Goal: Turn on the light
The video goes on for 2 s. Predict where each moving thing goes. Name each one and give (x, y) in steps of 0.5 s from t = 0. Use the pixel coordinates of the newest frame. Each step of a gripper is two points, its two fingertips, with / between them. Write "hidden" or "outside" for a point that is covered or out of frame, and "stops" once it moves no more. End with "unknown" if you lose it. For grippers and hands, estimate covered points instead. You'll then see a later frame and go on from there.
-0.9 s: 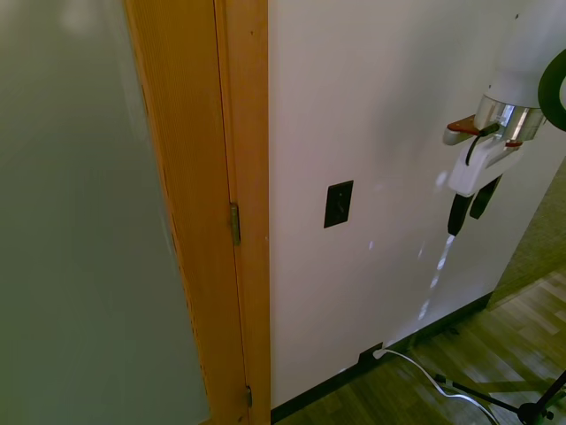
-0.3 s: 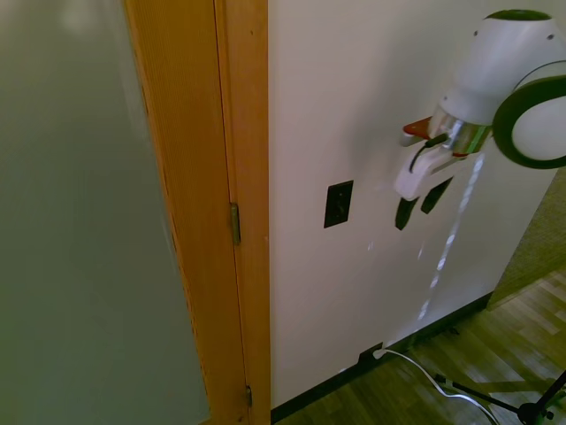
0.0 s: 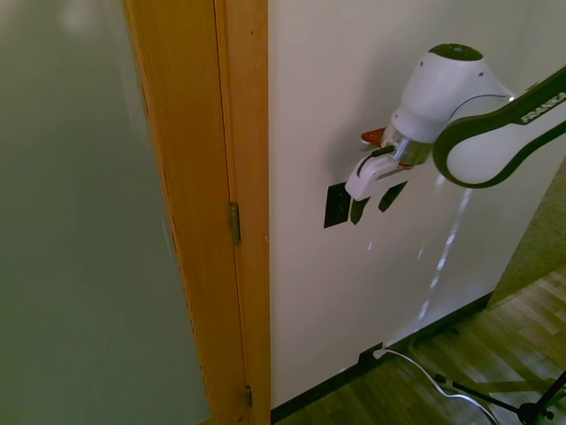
robot gripper: (355, 224)/(382, 211) (320, 223)/(349, 215) (333, 219)/(352, 213) (333, 217)/(348, 213) (333, 216)/(345, 212)

